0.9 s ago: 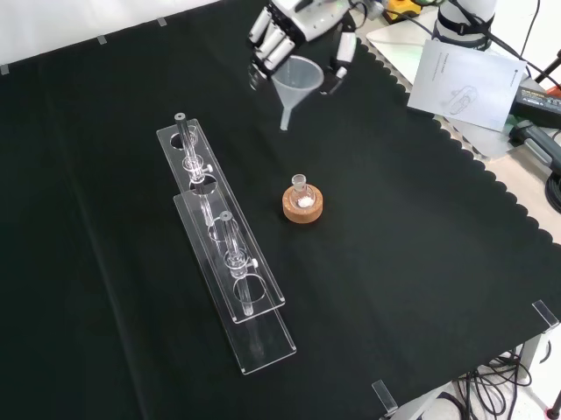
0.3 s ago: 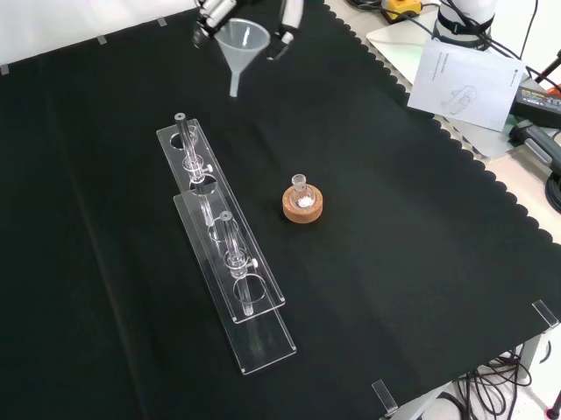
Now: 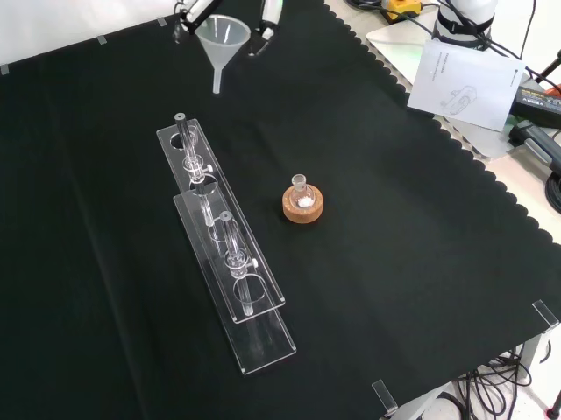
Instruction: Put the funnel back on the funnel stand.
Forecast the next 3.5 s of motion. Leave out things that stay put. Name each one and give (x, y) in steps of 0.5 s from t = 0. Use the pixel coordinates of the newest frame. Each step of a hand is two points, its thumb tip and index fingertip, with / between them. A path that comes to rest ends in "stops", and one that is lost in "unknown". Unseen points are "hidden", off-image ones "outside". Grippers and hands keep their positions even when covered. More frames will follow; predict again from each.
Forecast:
translucent plastic funnel: (222, 43) (200, 60) (181, 76) (173, 93) (176, 104) (178, 116) (177, 129) (177, 129)
five-fingered robot hand: (251, 55)/(179, 41) (230, 70)/(157, 60) (211, 86)/(138, 78) (203, 102)/(130, 96) (206, 113)/(135, 110) (211, 124)/(138, 121) (226, 125)/(136, 117) (238, 108)/(144, 93)

